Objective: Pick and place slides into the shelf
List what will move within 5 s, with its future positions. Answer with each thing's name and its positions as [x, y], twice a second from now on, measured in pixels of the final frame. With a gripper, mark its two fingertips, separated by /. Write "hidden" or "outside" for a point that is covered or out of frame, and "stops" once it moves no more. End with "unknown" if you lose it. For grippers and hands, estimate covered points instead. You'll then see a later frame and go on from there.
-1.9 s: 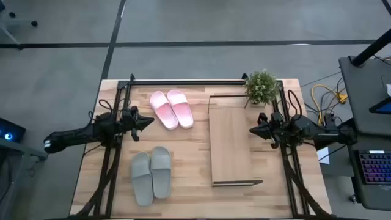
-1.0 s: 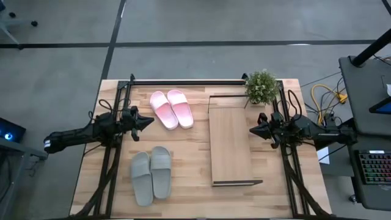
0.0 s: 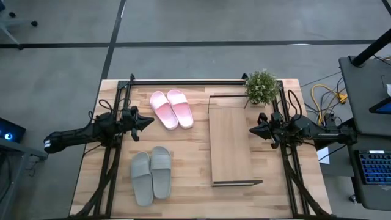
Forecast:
robot's left gripper: [155, 120]/[155, 120] [155, 121]/[155, 121] [155, 121]/[155, 121] [155, 120]/[155, 120] [153, 113]/[153, 113] [150, 102]/[150, 104] [155, 95]/[154, 100] [166, 91]/[168, 98] [164, 91]/[168, 98] [166, 98]/[169, 104] [162, 100]/[165, 107]
robot's right gripper: [250, 131]/[250, 131] [250, 131]/[250, 131] [250, 131]/[250, 131] [250, 128]/[250, 128] [254, 114]/[254, 114] [254, 114]/[252, 112] [249, 108]/[247, 104] [238, 113]/[237, 109] [235, 115]/[235, 112] stops

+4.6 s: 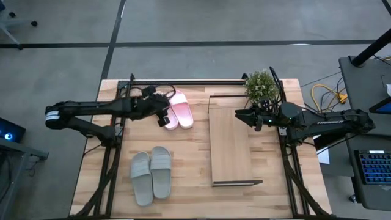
robot's left gripper: [166, 100]/[169, 107] [161, 101]/[163, 107] [156, 96]/[160, 101] [154, 94]/[157, 98] [154, 99]/[157, 102] [155, 95]/[158, 97] [155, 98]/[158, 100] [157, 100]/[160, 101] stops

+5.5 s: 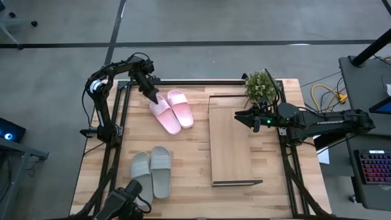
pink slide sandal: [165, 114] [166, 114] [166, 111] [168, 106] [171, 100] [173, 95] [177, 94] [183, 88] [185, 89] [188, 86] [189, 88]
robot's left gripper: [157, 104]/[157, 104] [158, 103]/[158, 103] [161, 99]/[161, 99] [162, 95]/[162, 95] [163, 89]/[163, 89] [160, 84]/[160, 84] [165, 82]/[165, 82] [171, 76]/[171, 76] [173, 76]/[173, 76] [177, 74]/[177, 74] [178, 74]/[178, 74]
robot's right gripper: [234, 117]/[235, 113] [234, 117]/[235, 113] [234, 117]/[235, 113] [234, 117]/[235, 113] [234, 116]/[235, 114] [230, 116]/[231, 113] [215, 115]/[215, 113] [203, 115]/[205, 111] [203, 112]/[207, 108] [200, 108]/[204, 105] [192, 106]/[196, 103]

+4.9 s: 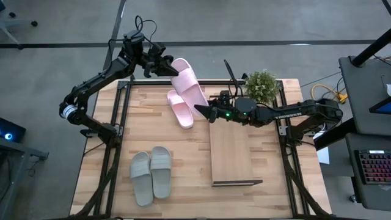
pink slide sandal: [189, 87] [189, 88] [191, 90] [206, 99] [221, 111] [240, 136] [243, 150] [242, 157] [243, 169] stops
robot's left gripper: [178, 74]/[178, 74] [178, 74]/[178, 74] [178, 73]/[178, 73] [180, 69]/[179, 70] [181, 53]/[181, 57] [179, 45]/[181, 50] [177, 48]/[180, 52] [175, 48]/[178, 52] stops
robot's right gripper: [194, 106]/[198, 102] [192, 106]/[195, 104] [194, 108]/[195, 108] [210, 109]/[210, 109] [236, 128]/[236, 128] [260, 146]/[261, 145] [262, 155]/[262, 155] [259, 161]/[259, 160] [260, 172]/[260, 171] [257, 171]/[257, 171] [256, 172]/[256, 172]

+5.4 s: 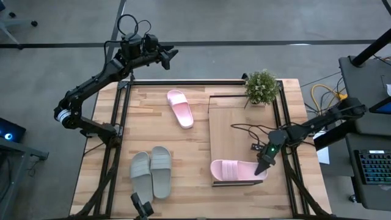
robot's right gripper: [255, 175]/[255, 175] [252, 178]/[252, 177] [250, 178]/[251, 177] [250, 178]/[251, 177] [251, 178]/[252, 177] [252, 178]/[254, 175] [249, 172]/[251, 167] [252, 172]/[254, 167] [253, 169]/[255, 163] [254, 174]/[256, 168] [261, 179]/[264, 172]

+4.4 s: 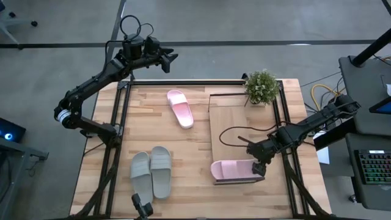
robot's left gripper: [173, 50]/[177, 55] [174, 51]/[178, 55] [174, 51]/[178, 56] [175, 52]/[178, 56] [176, 54]/[179, 58] [174, 66]/[176, 71] [169, 83]/[172, 87] [173, 92]/[175, 95] [171, 92]/[173, 95] [172, 95]/[174, 98] [169, 96]/[171, 99]
robot's right gripper: [254, 174]/[256, 168] [258, 177]/[260, 171] [268, 183]/[270, 176] [275, 180]/[277, 173] [251, 139]/[254, 131] [242, 120]/[243, 113] [232, 125]/[234, 118] stops

